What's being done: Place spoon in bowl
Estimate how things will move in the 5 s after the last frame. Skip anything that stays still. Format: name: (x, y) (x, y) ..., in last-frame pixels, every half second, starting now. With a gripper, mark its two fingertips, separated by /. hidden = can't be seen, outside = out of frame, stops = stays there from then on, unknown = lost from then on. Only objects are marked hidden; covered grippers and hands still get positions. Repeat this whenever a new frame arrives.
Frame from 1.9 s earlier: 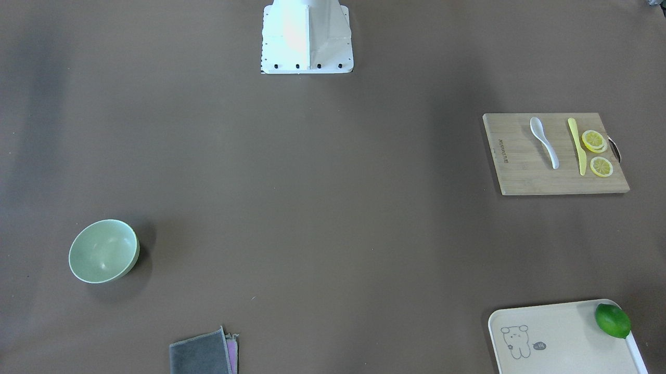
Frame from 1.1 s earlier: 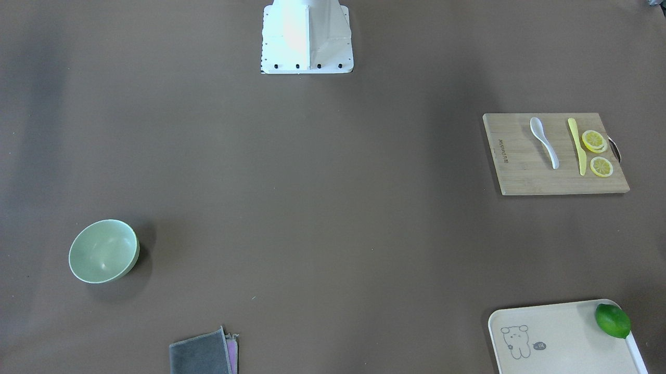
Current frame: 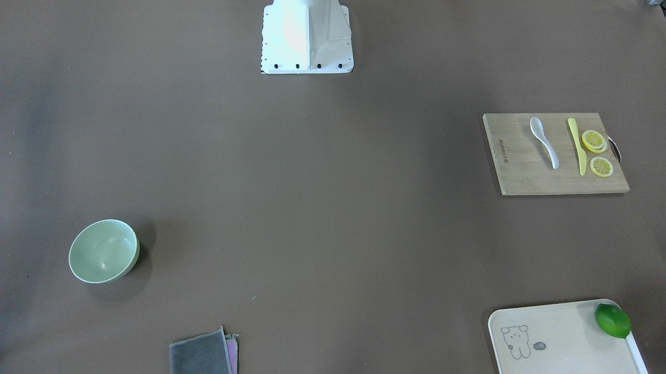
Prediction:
light green bowl: (104, 251) (104, 251) (104, 251) (104, 251) (170, 227) (241, 202) (311, 177) (323, 170) (327, 166) stops
robot's left gripper: outside outside outside outside outside outside outside/(648, 173) outside/(642, 172) (649, 153)/(618, 151) (595, 148)/(569, 152) (566, 150)/(545, 153)
robot's right gripper: outside (24, 198)/outside (80, 240)/(41, 241) (92, 246)/(76, 244) (115, 242)/(113, 242) (234, 208)/(232, 207) (302, 162)/(300, 161) (309, 166)/(289, 162) (231, 211)/(188, 207) (48, 227)/outside outside

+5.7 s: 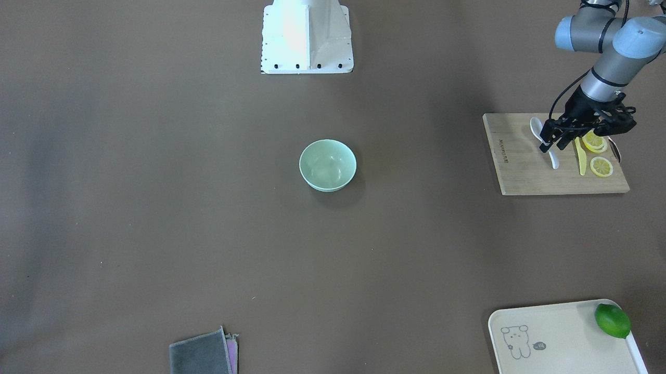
white spoon: (543, 140) (522, 147) (502, 154) (440, 163) (369, 170) (352, 173) (334, 175) stops
robot's left gripper: (554, 151)/(539, 153) (547, 153)/(543, 153) (527, 157)/(522, 158) (453, 181)/(448, 182) (354, 180)/(349, 181) (335, 173)/(323, 175) (394, 181)/(359, 186) (565, 169)/(522, 166) outside/(647, 131) outside outside

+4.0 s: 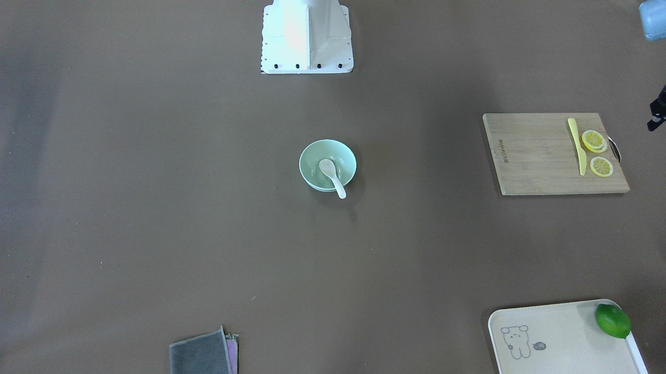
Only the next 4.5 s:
robot's left gripper: outside/(651, 130) outside outside stops

